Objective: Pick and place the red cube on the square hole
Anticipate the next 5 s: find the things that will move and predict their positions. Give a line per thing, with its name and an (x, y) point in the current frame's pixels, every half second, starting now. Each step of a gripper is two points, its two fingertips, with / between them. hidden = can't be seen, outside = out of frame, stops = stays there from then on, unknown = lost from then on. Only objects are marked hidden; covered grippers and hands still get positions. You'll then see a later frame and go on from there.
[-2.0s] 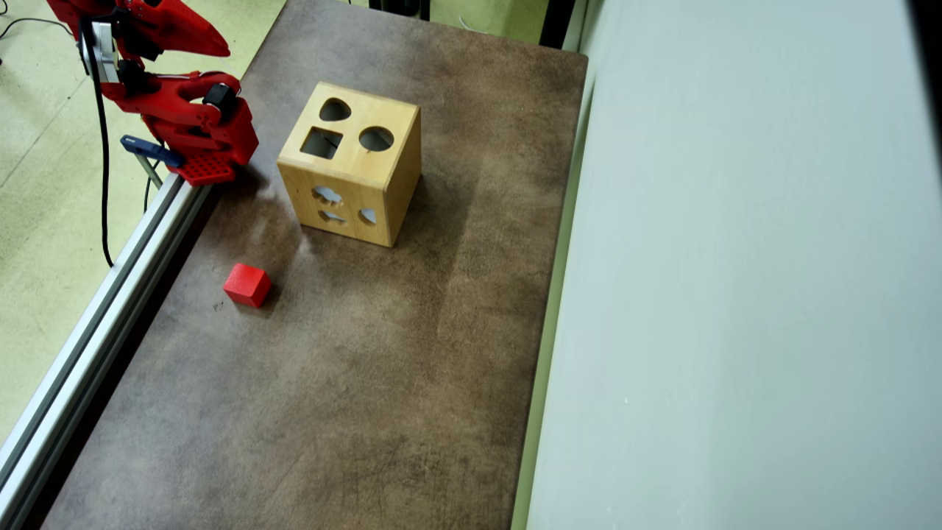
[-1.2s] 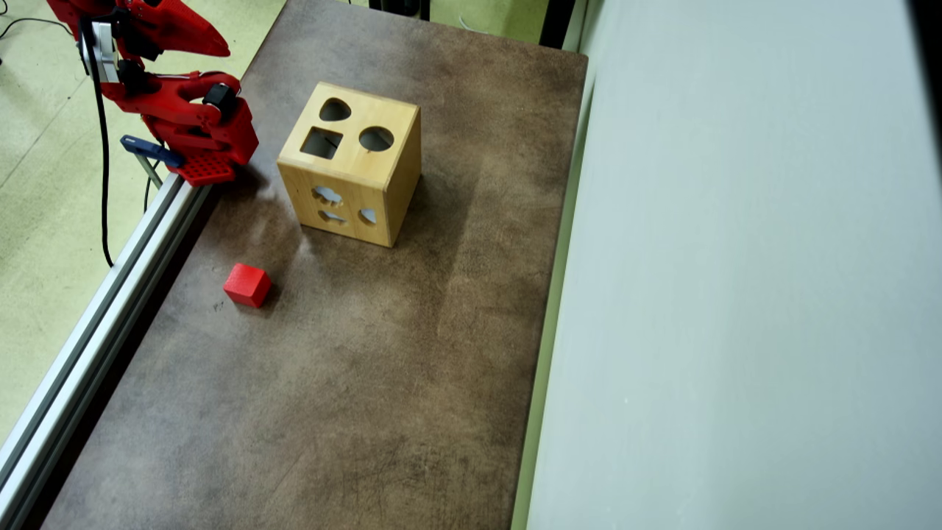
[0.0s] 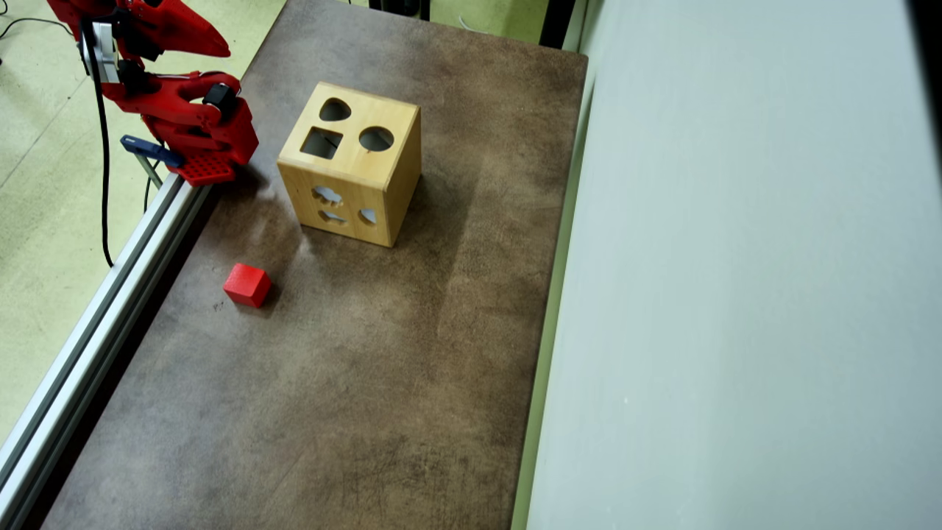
gripper: (234, 56)/(234, 55) (233, 61)/(233, 60) (244, 67)/(244, 67) (228, 165)/(228, 165) (228, 174)/(228, 175) (231, 176)/(231, 177) (231, 178)/(236, 192) (229, 173)/(245, 229) (215, 188)/(222, 256) (213, 195)/(184, 262) (223, 237)/(188, 301)

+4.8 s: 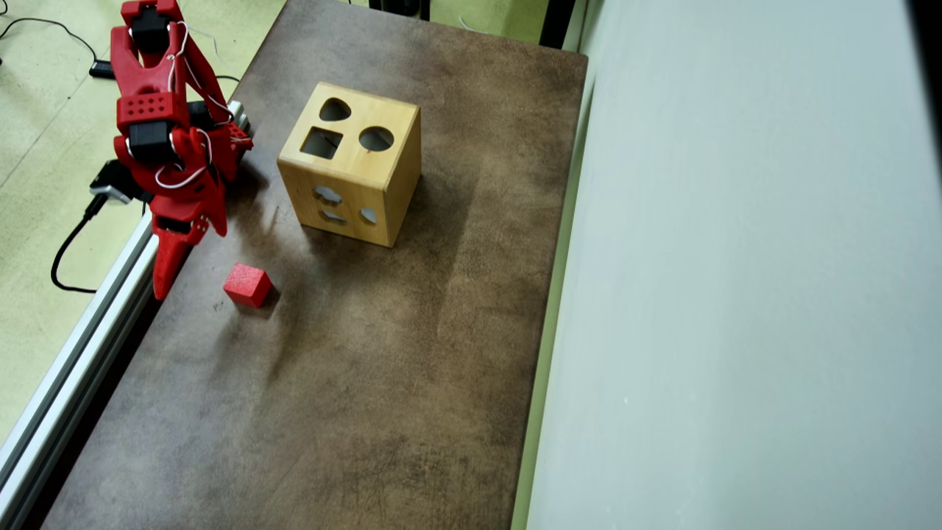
red cube: (247, 286) (247, 286) (247, 286) (248, 286) (248, 287) (249, 287) (251, 277) (253, 269) (244, 246) (233, 237) (219, 197)
gripper: (217, 228)/(177, 291) (229, 241)/(199, 304) (252, 249)/(228, 314) (252, 247)/(230, 311) (252, 247)/(230, 311) (251, 245)/(231, 308) (249, 247)/(236, 282) (249, 247)/(242, 267) (239, 222)/(233, 242) (227, 218)/(217, 239) (214, 189)/(201, 206)

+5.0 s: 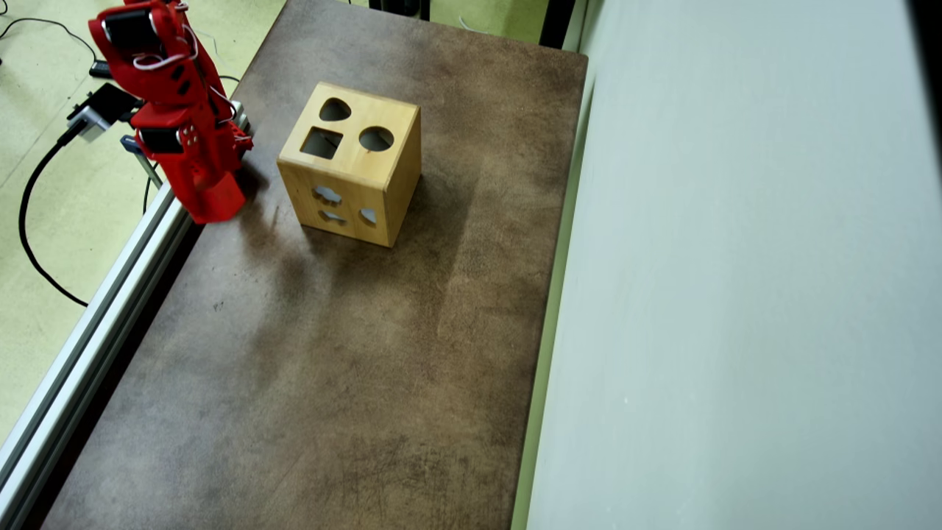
red cube: (219, 197) (286, 126) (325, 84) (324, 83) (321, 91) (319, 112) (316, 130) (315, 132) stops
gripper: (214, 189)/(201, 206) (288, 119)/(291, 129) (309, 89)/(319, 96) (309, 89)/(319, 96) (305, 98)/(325, 95) (300, 123)/(322, 125) (299, 131)/(320, 135) (295, 133)/(316, 139) (295, 134)/(316, 140) (296, 137)/(317, 144) (299, 141)/(320, 150)

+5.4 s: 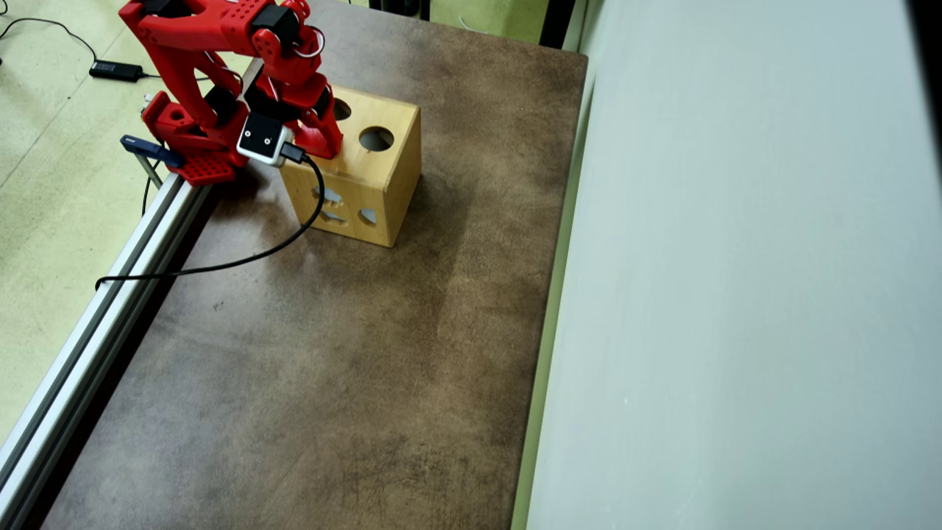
gripper: (299, 141)/(320, 150) (299, 141)/(320, 150) (299, 142)/(319, 151) (299, 142)/(319, 151) (295, 135)/(350, 157) (286, 120)/(379, 156) (286, 120)/(379, 156) (282, 113)/(375, 141) (245, 71)/(304, 41) (200, 43)/outside (195, 39)/outside

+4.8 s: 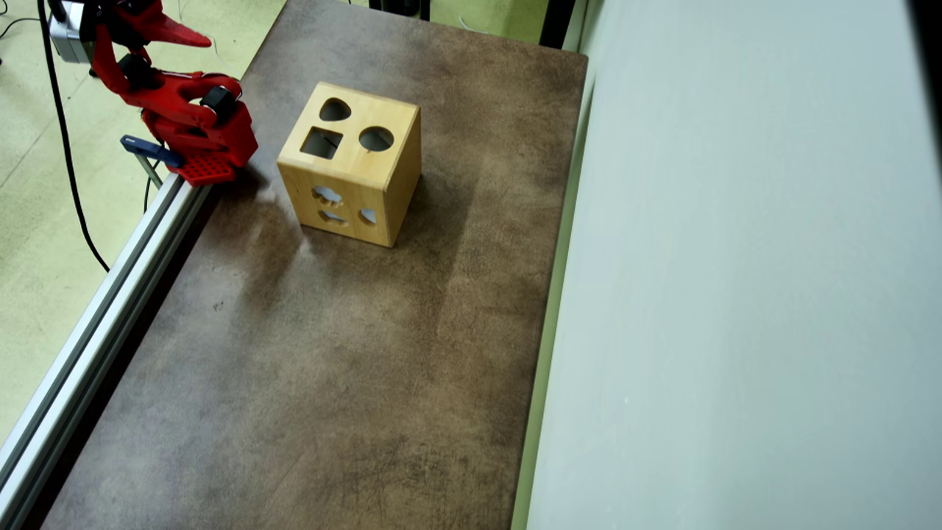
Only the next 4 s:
gripper: (195, 39)/outside (195, 40)/outside (199, 35)/outside (208, 42)/outside (216, 44)/outside stops

